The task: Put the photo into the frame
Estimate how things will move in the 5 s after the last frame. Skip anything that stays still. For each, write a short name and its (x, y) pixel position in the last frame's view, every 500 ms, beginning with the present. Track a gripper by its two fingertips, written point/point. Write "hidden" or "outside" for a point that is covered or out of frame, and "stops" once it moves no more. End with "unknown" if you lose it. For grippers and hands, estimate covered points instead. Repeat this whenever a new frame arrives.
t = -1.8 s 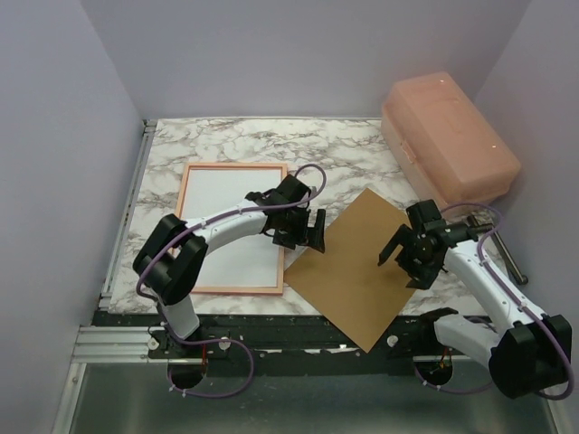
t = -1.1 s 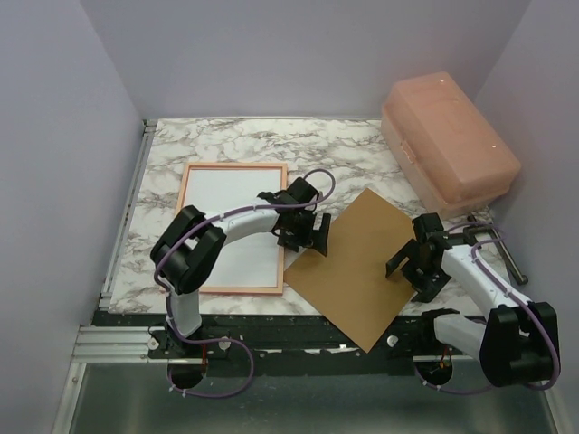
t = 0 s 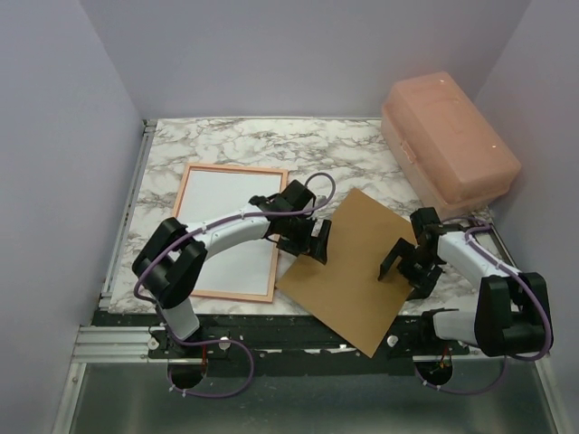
brown backing board: (354, 265) (338, 265) (315, 256) (292, 248) (287, 246) (288, 245) (298, 221) (309, 197) (323, 200) (327, 210) (314, 208)
robot's left gripper: (302, 256)/(327, 262) (281, 273)/(310, 277) (245, 284)/(276, 282) (231, 268)/(263, 262) (240, 265)/(263, 261) (240, 273)/(263, 269) (239, 272)/(262, 269) (241, 247)/(270, 244) (240, 238)/(269, 237) (241, 246)/(269, 243) (242, 248)/(270, 244)
robot's right gripper: (380, 277)/(406, 297) (367, 265)/(391, 284) (325, 234)/(347, 249) (319, 232)/(341, 247) (326, 237)/(347, 251) (322, 240)/(339, 254) (327, 250)/(327, 250) (331, 208)/(331, 209) (362, 200)/(362, 200) (355, 203)/(355, 203) (334, 202)/(335, 202)

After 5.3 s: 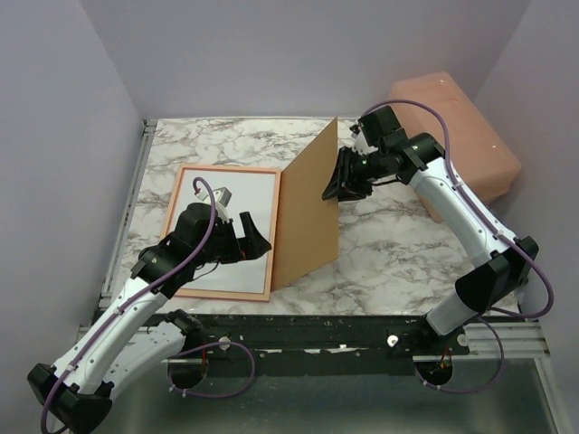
brown backing board: (307, 209) (293, 203) (278, 203) (263, 203) (258, 205) (260, 207) (249, 205) (229, 172) (228, 166) (236, 164) (237, 170)
robot's left gripper: (241, 249)/(270, 245) (242, 232)/(271, 228) (238, 188)/(262, 177) (246, 183)/(269, 171) (236, 186)/(258, 179) (241, 191)/(242, 191) (221, 194)/(221, 193) (188, 174)/(188, 174) (186, 164)/(186, 164) (183, 159)/(183, 159) (181, 161)/(182, 161)
robot's right gripper: (324, 196)/(332, 199) (290, 181)/(306, 188) (266, 190)/(278, 198) (252, 202)/(262, 210) (265, 205)/(277, 213) (286, 214)/(303, 221) (301, 227)/(323, 233) (298, 243)/(322, 248) (275, 245)/(296, 250) (260, 242)/(278, 247) (274, 244)/(275, 244)

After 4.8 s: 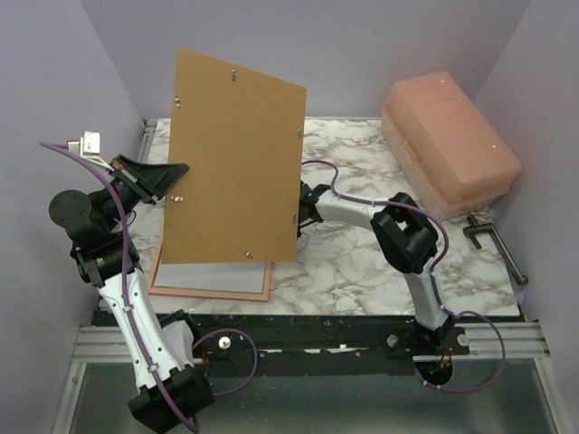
brown backing board: (236, 166) (238, 175) (239, 183) (240, 192) (241, 204) (249, 217) (265, 221) (277, 223) (285, 223) stops
wooden picture frame: (220, 228) (241, 228) (261, 229) (279, 229) (289, 229) stops
robot's left gripper: (184, 161)/(184, 161) (182, 165)/(183, 165) (187, 170)/(187, 170) (190, 177)/(190, 177) (194, 189)/(194, 189) (208, 200)/(208, 200) (226, 205)/(226, 205) (232, 205)/(232, 205) (244, 206)/(244, 205) (250, 202)/(250, 201) (248, 207)/(249, 207)
robot's right gripper: (267, 244)/(275, 245) (282, 243)/(283, 243) (314, 245)/(315, 245) (338, 246)/(338, 246) (345, 242)/(346, 242) (347, 239)/(365, 240) (360, 234)/(378, 242) (352, 239)/(369, 247) (352, 236)/(364, 243) (351, 245)/(358, 251) (349, 247)/(355, 252)

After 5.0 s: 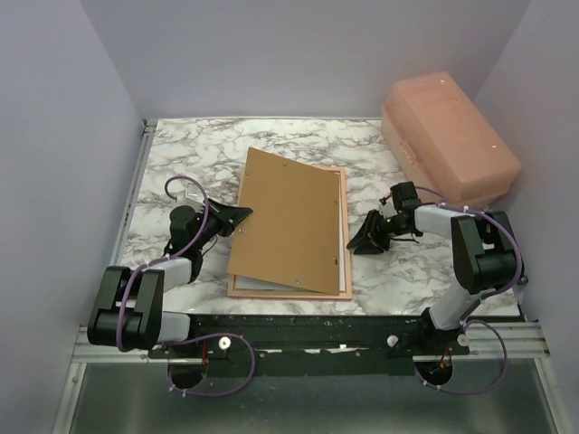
robot's left gripper: (249, 207)/(249, 207) (250, 209)/(250, 208) (250, 208)/(250, 208) (254, 210)/(254, 210) (251, 224)/(261, 215) (253, 228)/(270, 221) (252, 225)/(276, 220) (249, 221)/(278, 219) (250, 224)/(280, 221) (248, 229)/(277, 224) (246, 233)/(276, 230)

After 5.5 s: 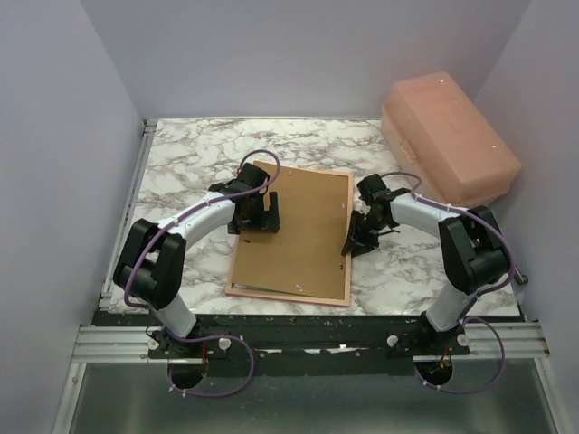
brown backing board: (293, 230) (293, 231) (293, 232) (293, 232) (298, 232) (304, 238) stops
wooden picture frame: (293, 232) (293, 232) (293, 232) (293, 232) (298, 232) (304, 238) stops
robot's left gripper: (245, 233)/(275, 230) (238, 236)/(269, 235) (225, 236)/(257, 235) (228, 258)/(256, 251) (239, 259)/(262, 251) (247, 275)/(272, 268) (241, 278)/(267, 270) (245, 273)/(269, 268) stops
robot's right gripper: (345, 253)/(351, 255) (348, 256)/(353, 257) (348, 255)/(353, 256) (341, 252)/(358, 255) (336, 252)/(355, 257) (344, 258)/(366, 264) (345, 259)/(367, 265) (354, 268)/(376, 272) (357, 272)/(374, 274) (364, 273)/(368, 274) (362, 270)/(374, 271)

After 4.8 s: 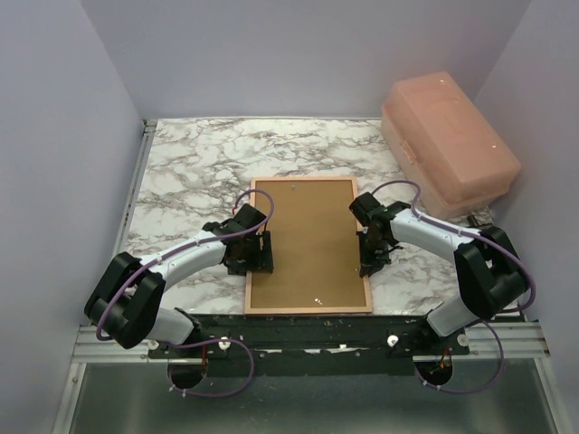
robot's left gripper: (248, 274)/(271, 270) (243, 273)/(271, 270) (243, 271)/(270, 268) (243, 263)/(264, 259) (243, 260)/(262, 256) (249, 263)/(263, 261) (249, 264)/(260, 263) (250, 265)/(260, 264) (246, 273)/(255, 273) (244, 280)/(260, 279) (245, 282)/(251, 282)
robot's right gripper: (367, 273)/(367, 273) (355, 264)/(374, 268) (349, 263)/(368, 267) (349, 263)/(367, 268) (349, 264)/(367, 268) (350, 265)/(368, 270) stops

